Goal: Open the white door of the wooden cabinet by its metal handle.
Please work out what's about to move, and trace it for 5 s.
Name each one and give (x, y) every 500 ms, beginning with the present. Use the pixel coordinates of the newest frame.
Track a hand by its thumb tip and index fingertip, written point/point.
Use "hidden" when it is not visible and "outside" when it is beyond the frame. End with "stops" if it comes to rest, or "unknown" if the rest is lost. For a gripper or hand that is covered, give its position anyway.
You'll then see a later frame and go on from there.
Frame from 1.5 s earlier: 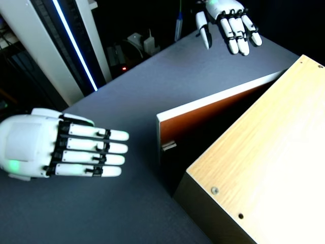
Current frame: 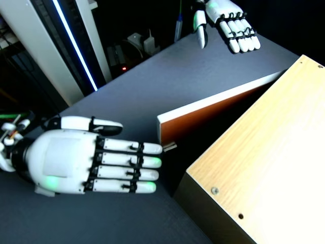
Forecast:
white cabinet door with brown inner face: (210, 121) (209, 120) (208, 115) (206, 107) (205, 97) (207, 90) (210, 82) (213, 78) (217, 74) (220, 71) (221, 70)
left robot hand: (122, 129)/(162, 149) (128, 132)/(168, 154) (126, 121)/(167, 139) (124, 105)/(166, 118) (120, 87)/(162, 97) (120, 75)/(161, 78) (126, 63)/(167, 59) (134, 56)/(173, 51) (141, 48)/(179, 42) (147, 38)/(184, 29) (147, 38)/(187, 28)
right robot hand: (203, 48)/(237, 52) (201, 49)/(234, 53) (202, 49)/(234, 53) (203, 49)/(235, 53) (204, 49)/(237, 52) (202, 49)/(237, 52) (194, 48)/(237, 52) (206, 50)/(238, 52) stops

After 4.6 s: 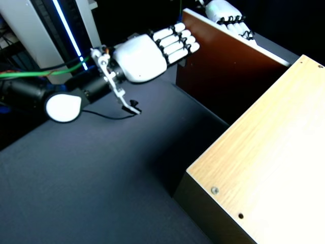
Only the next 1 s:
left robot hand: (148, 36)/(185, 26) (147, 39)/(188, 28) (146, 42)/(190, 30)

